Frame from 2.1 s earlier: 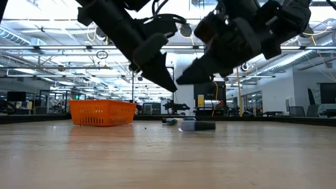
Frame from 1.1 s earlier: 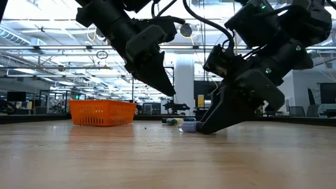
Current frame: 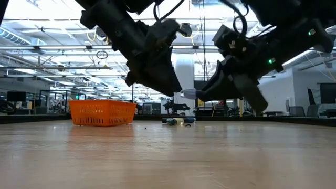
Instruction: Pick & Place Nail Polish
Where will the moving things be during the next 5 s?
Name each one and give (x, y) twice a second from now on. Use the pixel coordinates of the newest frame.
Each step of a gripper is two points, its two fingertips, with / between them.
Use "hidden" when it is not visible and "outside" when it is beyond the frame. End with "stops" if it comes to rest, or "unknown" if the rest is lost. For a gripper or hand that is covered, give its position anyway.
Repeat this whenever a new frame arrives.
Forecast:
lavender nail polish bottle: (197, 94) (196, 77) (192, 68) hidden hidden hidden hidden hidden hidden hidden hidden
blue nail polish bottle: (186, 120) (186, 120) (186, 120) (186, 120) (186, 120) (186, 120) (186, 120) (186, 120) (186, 120) (190, 120) (206, 121)
robot's left gripper: (174, 96)/(180, 92) (183, 88)/(195, 79) (197, 74)/(207, 61) (201, 69)/(204, 64) (184, 59)/(186, 57) (131, 77)/(133, 76) (107, 104)/(114, 102) (110, 100)/(125, 94) (133, 77)/(144, 65) stops
robot's right gripper: (201, 98)/(201, 96) (197, 78)/(197, 76) (195, 72)/(196, 69) (196, 68)/(196, 66) (198, 72)/(200, 63) (202, 71)/(207, 61) (194, 77)/(199, 69) (190, 89)/(195, 83) (193, 107)/(197, 106) (184, 113)/(188, 113) (192, 119)/(195, 120)

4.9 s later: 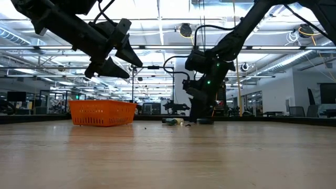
blue nail polish bottle: (205, 121) (211, 121) (207, 121) (203, 121) (197, 121) (192, 121) (187, 122) (184, 122) (181, 121) stops
robot's right gripper: (191, 120)/(195, 120) (203, 100)/(202, 99) (214, 109)/(214, 108) (210, 119)/(207, 117) (207, 126)/(206, 124) (195, 119)/(194, 114) (189, 123)/(187, 119) (185, 123)/(182, 118) (181, 111)/(179, 106) (184, 122)/(181, 119) (192, 130)/(189, 128)

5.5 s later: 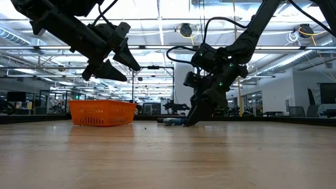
blue nail polish bottle: (182, 122) (180, 118) (176, 101) (174, 81) (175, 78) (175, 75) hidden hidden hidden hidden hidden
robot's left gripper: (129, 80)/(141, 70) (129, 80)/(141, 70) (131, 85)/(143, 73) (150, 91)/(161, 75) (173, 86)/(184, 67) (187, 82)/(196, 66) (187, 81)/(193, 72) (188, 82)/(191, 77) (188, 77)/(190, 74) (164, 59)/(166, 57) (128, 60)/(130, 59)
robot's right gripper: (195, 129)/(192, 127) (190, 126)/(189, 126) (183, 97)/(182, 96) (183, 85)/(183, 83) (180, 79)/(181, 77) (181, 80)/(182, 78) (183, 81)/(183, 79) (185, 81)/(185, 79) (187, 83)/(187, 79) (194, 75)/(195, 69) (211, 63)/(212, 60)

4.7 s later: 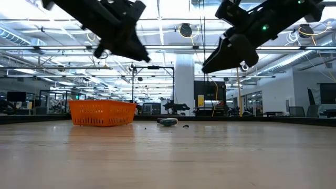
robot's left gripper: (148, 58)/(150, 57) (121, 70)/(123, 69) (149, 2)/outside outside (151, 44)/(150, 41) (123, 77)/(124, 75) (108, 92)/(111, 87) (111, 84)/(117, 70) (115, 72)/(120, 54) stops
robot's right gripper: (202, 70)/(203, 65) (213, 59)/(215, 57) (214, 57)/(216, 55) (214, 56)/(216, 55) (214, 56)/(216, 55) (214, 56)/(216, 55) (213, 57)/(215, 56) (212, 63)/(213, 63) (189, 95)/(189, 94) (172, 121)/(170, 119) (174, 126)/(173, 124)

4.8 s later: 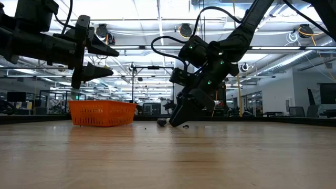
dark green nail polish bottle: (162, 122) (162, 122) (162, 122) (162, 122) (163, 122) (166, 122) (171, 122) (173, 120) (176, 119) (165, 80) (164, 74)
robot's left gripper: (116, 72)/(120, 55) (115, 72)/(120, 55) (114, 76)/(119, 59) (114, 76)/(120, 59) (114, 76)/(120, 59) (114, 76)/(119, 59) (114, 76)/(119, 60) (114, 76)/(119, 60) (114, 76)/(119, 60) (114, 77)/(119, 59) (140, 79)/(147, 58)
robot's right gripper: (176, 127)/(173, 124) (174, 124)/(173, 122) (156, 102)/(158, 100) (159, 109)/(164, 108) (158, 119)/(164, 117) (165, 122)/(169, 119) (172, 128)/(175, 124) (178, 131)/(179, 129) (174, 121)/(175, 119) (164, 81)/(164, 81) (163, 77)/(164, 75)

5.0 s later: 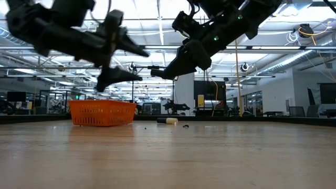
dark green nail polish bottle: (164, 74) (161, 86) (162, 86) (161, 80) (161, 68) (163, 63) (166, 60) (161, 59) (122, 64) (104, 85) hidden
robot's left gripper: (140, 79)/(147, 58) (166, 91)/(177, 71) (167, 89)/(177, 70) (169, 85)/(179, 66) (176, 72)/(182, 48) (179, 61)/(182, 43) (179, 59)/(180, 55) (176, 54)/(177, 50) (134, 59)/(136, 56) (106, 90)/(109, 89) (102, 98)/(112, 95)
robot's right gripper: (163, 77)/(164, 75) (169, 81)/(169, 78) (169, 81)/(169, 78) (170, 73)/(170, 70) (167, 64)/(167, 62) (167, 63)/(167, 61) (170, 63)/(170, 61) (209, 53)/(208, 52) (217, 44)/(217, 45) stops

